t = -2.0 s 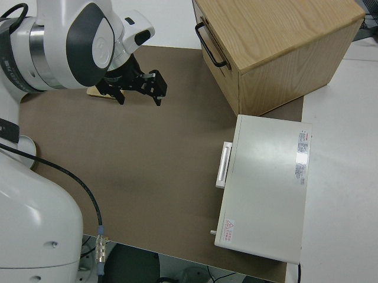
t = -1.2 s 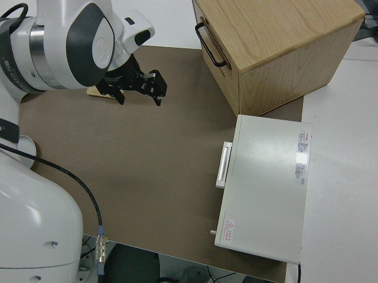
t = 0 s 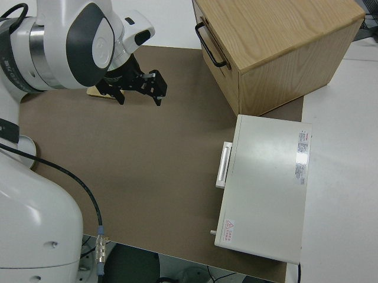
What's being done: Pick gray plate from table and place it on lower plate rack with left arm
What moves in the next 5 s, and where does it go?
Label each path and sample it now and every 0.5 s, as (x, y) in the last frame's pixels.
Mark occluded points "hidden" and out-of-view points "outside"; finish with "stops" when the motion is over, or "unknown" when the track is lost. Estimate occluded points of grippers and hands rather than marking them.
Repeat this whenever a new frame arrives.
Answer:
gray plate: (18, 154) (20, 153) (22, 152) (24, 150) (24, 149) (23, 147) (22, 145) (18, 142) (11, 138) hidden hidden

